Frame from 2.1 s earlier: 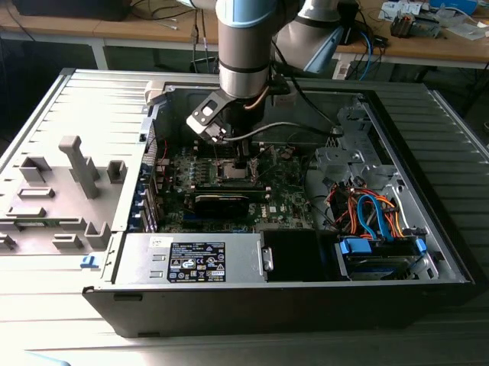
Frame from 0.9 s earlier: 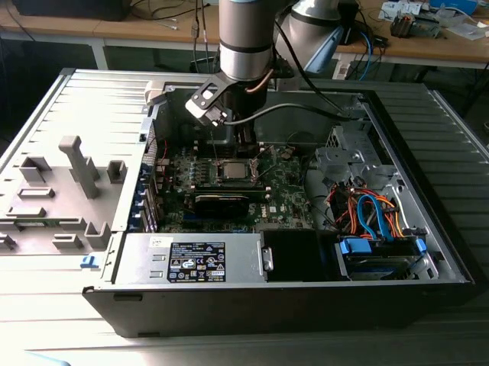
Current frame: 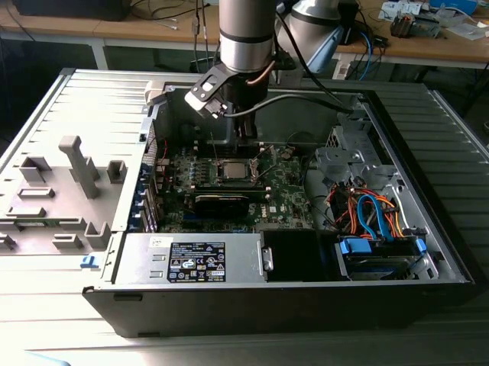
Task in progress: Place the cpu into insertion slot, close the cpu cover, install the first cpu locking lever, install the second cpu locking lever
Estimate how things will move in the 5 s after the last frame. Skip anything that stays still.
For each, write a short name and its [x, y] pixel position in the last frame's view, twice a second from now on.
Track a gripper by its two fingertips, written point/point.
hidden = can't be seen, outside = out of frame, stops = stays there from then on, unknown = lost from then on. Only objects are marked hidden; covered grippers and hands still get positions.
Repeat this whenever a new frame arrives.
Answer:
gripper: [242, 152]/[242, 152] [242, 149]/[242, 149] [243, 146]/[242, 146] [243, 146]/[242, 146] [243, 146]/[242, 145] [243, 146]/[242, 145] [245, 146]/[245, 145] [250, 146]/[250, 146] [253, 146]/[253, 146] [257, 146]/[257, 146] [262, 146]/[262, 146]

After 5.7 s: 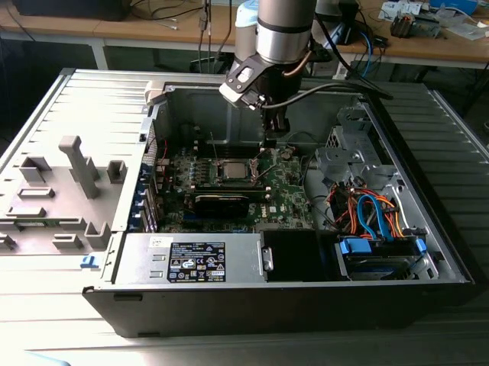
gripper: [269, 146]/[269, 146] [276, 147]/[276, 147] [282, 148]/[282, 147] [287, 148]/[287, 148] [288, 150]/[288, 150] [288, 153]/[287, 153] [284, 154]/[284, 154] [282, 155]/[282, 154] [275, 154]/[275, 154] [273, 154]/[272, 154] [271, 155]/[271, 154]

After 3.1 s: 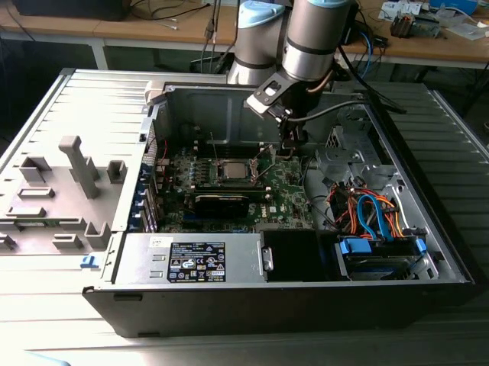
metal cpu locking lever: [264, 172] [263, 171] [262, 170] [261, 169] [260, 168] [258, 167] [256, 166] stops
gripper: [283, 154]/[283, 154] [281, 155]/[280, 154] [274, 154]/[274, 154] [272, 154]/[272, 154] [270, 155]/[270, 154] [269, 155]/[269, 155] [266, 155]/[266, 155] stops

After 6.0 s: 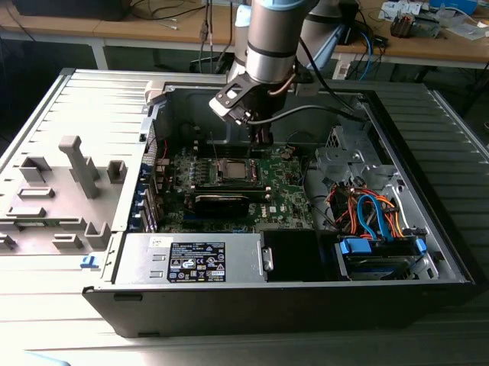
metal cpu locking lever: [248, 165] [244, 167] [242, 168] [239, 169] [237, 171] [235, 173] stops
gripper: [254, 157]/[254, 157] [249, 158]/[249, 158] [241, 161]/[241, 161] [236, 163]/[236, 163] [233, 165]/[233, 164] [230, 167]/[230, 167] [229, 169]/[229, 169] [230, 170]/[229, 170] [232, 168]/[232, 168] [237, 167]/[237, 166] [238, 164]/[238, 163]

